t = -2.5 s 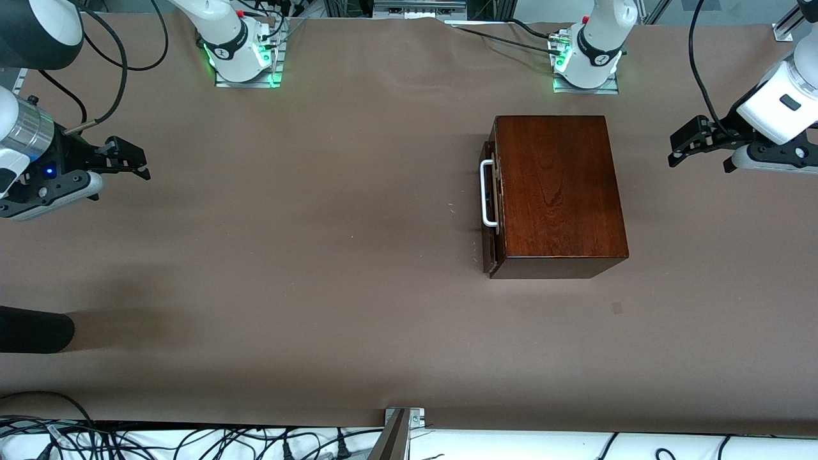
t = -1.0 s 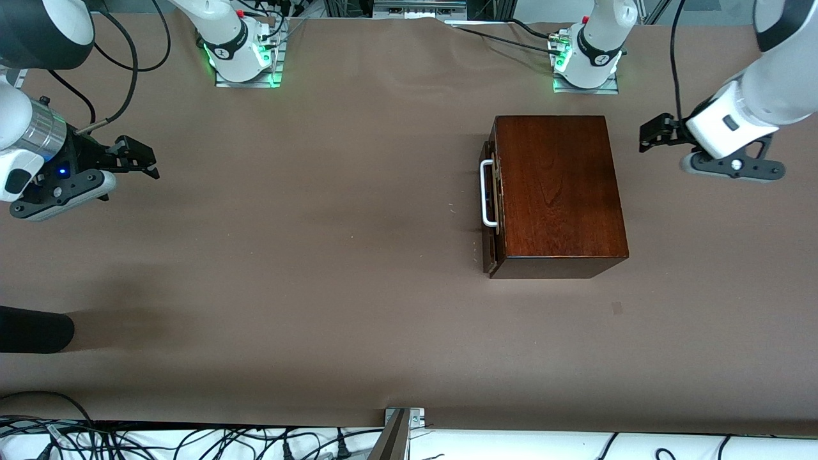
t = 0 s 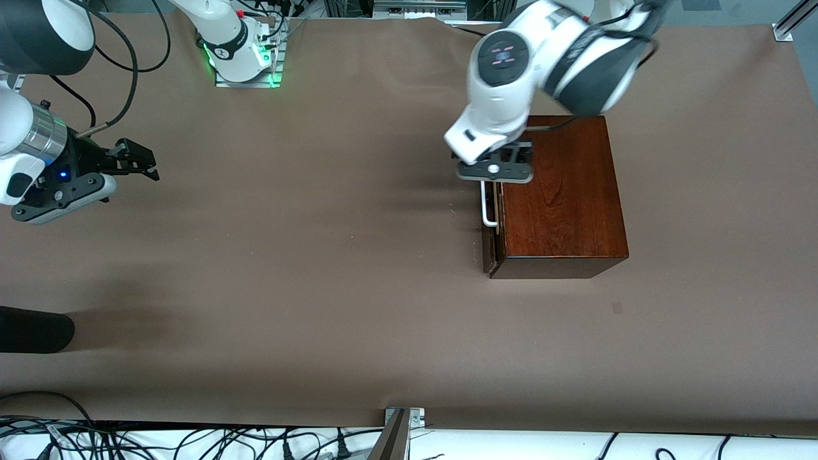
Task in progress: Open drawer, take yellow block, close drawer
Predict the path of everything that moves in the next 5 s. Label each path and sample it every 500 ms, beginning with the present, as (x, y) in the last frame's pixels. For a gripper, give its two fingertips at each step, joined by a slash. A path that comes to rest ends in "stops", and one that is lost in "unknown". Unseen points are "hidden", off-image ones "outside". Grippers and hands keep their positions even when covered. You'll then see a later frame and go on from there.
wooden drawer with white handle: (547, 194) (547, 194) (547, 194) (547, 194) (544, 194) (532, 194) (516, 194) (508, 194) stops
robot's left gripper: (472, 158)/(515, 161) (457, 170)/(495, 169) (459, 180)/(496, 179) (453, 188)/(488, 188) (451, 193)/(486, 193) (435, 194)/(469, 194) (419, 196)/(453, 194) (408, 196)/(443, 194) (413, 184)/(447, 181) (425, 162)/(465, 161) (514, 151)/(564, 156)
robot's right gripper: (107, 195)/(154, 176) (111, 196)/(157, 176) (110, 196)/(157, 176) (111, 197)/(157, 177) (111, 198)/(157, 179) (109, 198)/(155, 179) (108, 198)/(154, 179) (103, 198)/(149, 180) (104, 198)/(151, 180) (104, 193)/(153, 183) (144, 191)/(192, 177)

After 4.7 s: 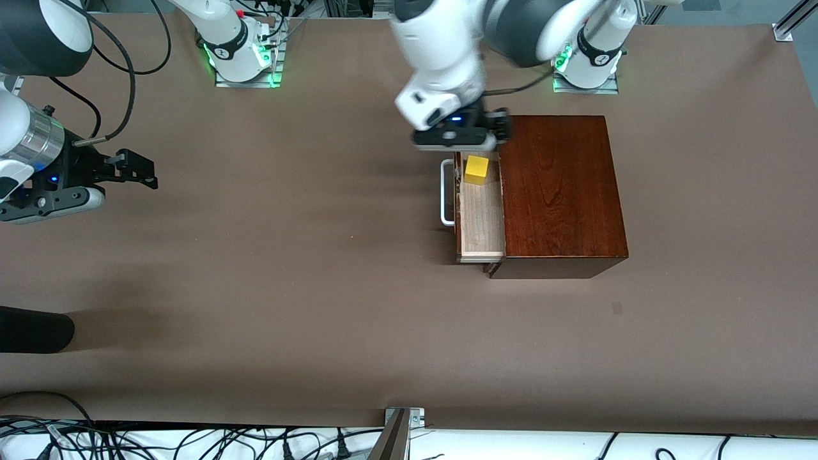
yellow block: (477, 169) (477, 169) (477, 169) (477, 169) (477, 169) (477, 169) (477, 169) (474, 167) (435, 171) (301, 204) (192, 211)
robot's left gripper: (457, 143)/(501, 144) (577, 167)/(629, 176) (636, 168)/(686, 180) (650, 176)/(700, 181) (651, 176)/(701, 181) (651, 175)/(701, 180) (652, 175)/(702, 179) (653, 175)/(702, 179) (653, 175)/(703, 179) (614, 152)/(662, 165) (543, 132)/(572, 168)
robot's right gripper: (105, 193)/(154, 183) (212, 184)/(255, 161) (361, 173)/(388, 140) (451, 169)/(466, 137) (470, 171)/(478, 141) (474, 177)/(481, 148) (475, 178)/(480, 154) (477, 176)/(481, 159) (431, 180)/(445, 161) (268, 214)/(295, 197) (165, 214)/(192, 203)

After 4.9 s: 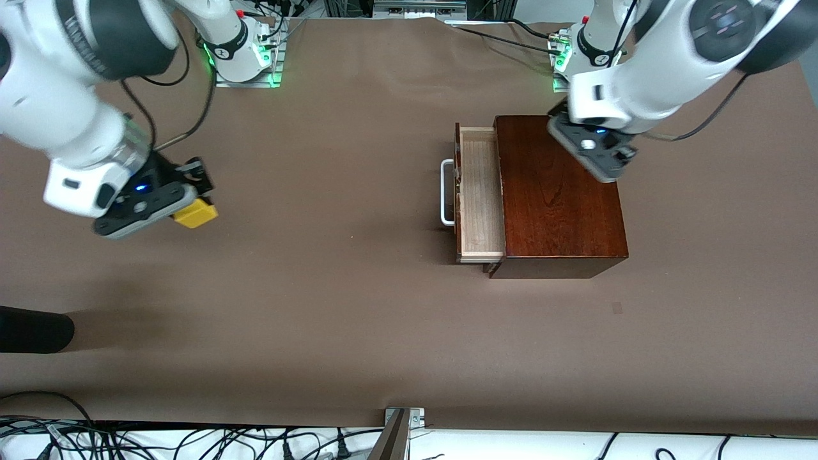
yellow block: (194, 211) (190, 215) (220, 226) (225, 229) (230, 232) stops
wooden drawer with white handle: (506, 194) (506, 194) (506, 194) (520, 194) (533, 194) (539, 194) (543, 194) stops
robot's left gripper: (559, 134)/(593, 166) (479, 122)/(497, 162) (418, 159)/(422, 198) (428, 166)/(427, 201) (464, 166)/(463, 201) (479, 165)/(480, 201) (476, 164)/(478, 200) (526, 174)/(543, 216) (605, 179)/(641, 216) (650, 172)/(702, 185) (666, 167)/(716, 169)
robot's right gripper: (176, 215)/(204, 202) (178, 216)/(201, 210) (209, 228)/(230, 226) (221, 236)/(241, 235) (213, 242)/(243, 240) (150, 220)/(195, 218) (123, 200)/(171, 194) (122, 205)/(170, 197) stops

